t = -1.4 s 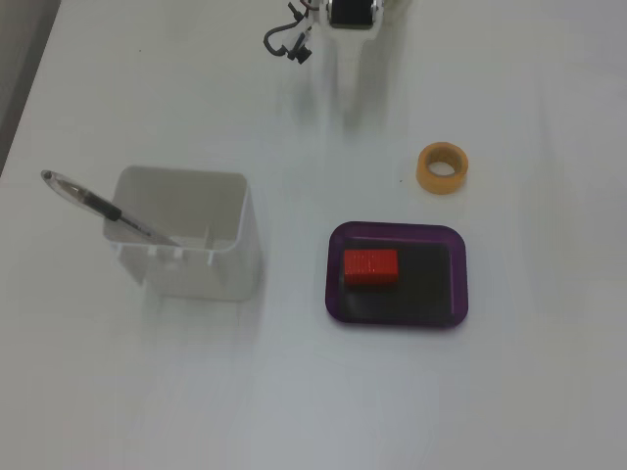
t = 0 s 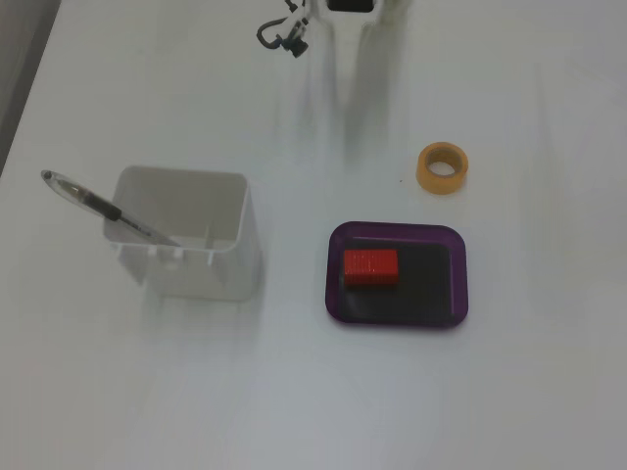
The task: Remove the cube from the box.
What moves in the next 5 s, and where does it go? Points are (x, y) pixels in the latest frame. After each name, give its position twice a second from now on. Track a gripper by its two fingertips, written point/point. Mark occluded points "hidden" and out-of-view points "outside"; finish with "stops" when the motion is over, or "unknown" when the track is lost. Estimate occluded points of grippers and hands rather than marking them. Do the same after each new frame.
red block: (370, 268) (370, 268) (370, 268) (371, 266) (371, 259) (367, 202) (363, 144) (338, 159) stops
gripper: (346, 93)/(346, 93) (401, 105)/(405, 108) (404, 221)/(409, 240) (374, 259)/(375, 281) (376, 263)/(376, 269) (377, 154)/(377, 159) (366, 147)/(366, 152) (337, 162)/(337, 167) (339, 156)/(338, 171) (336, 86)/(334, 90) (341, 101)/(337, 104)

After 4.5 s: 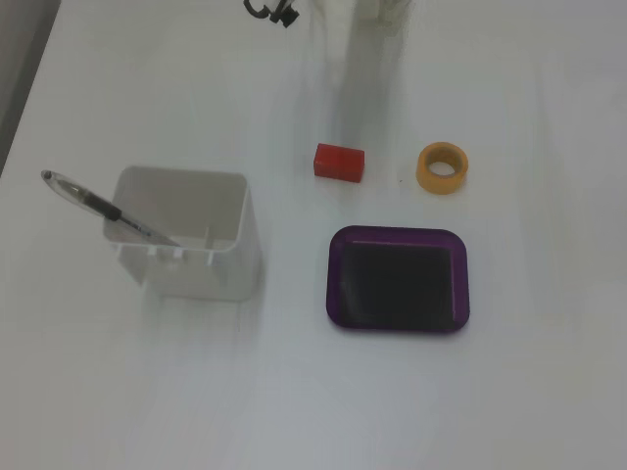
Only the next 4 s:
gripper: (336, 86)/(334, 90) (341, 101)/(337, 104) (344, 107)/(342, 110) stops

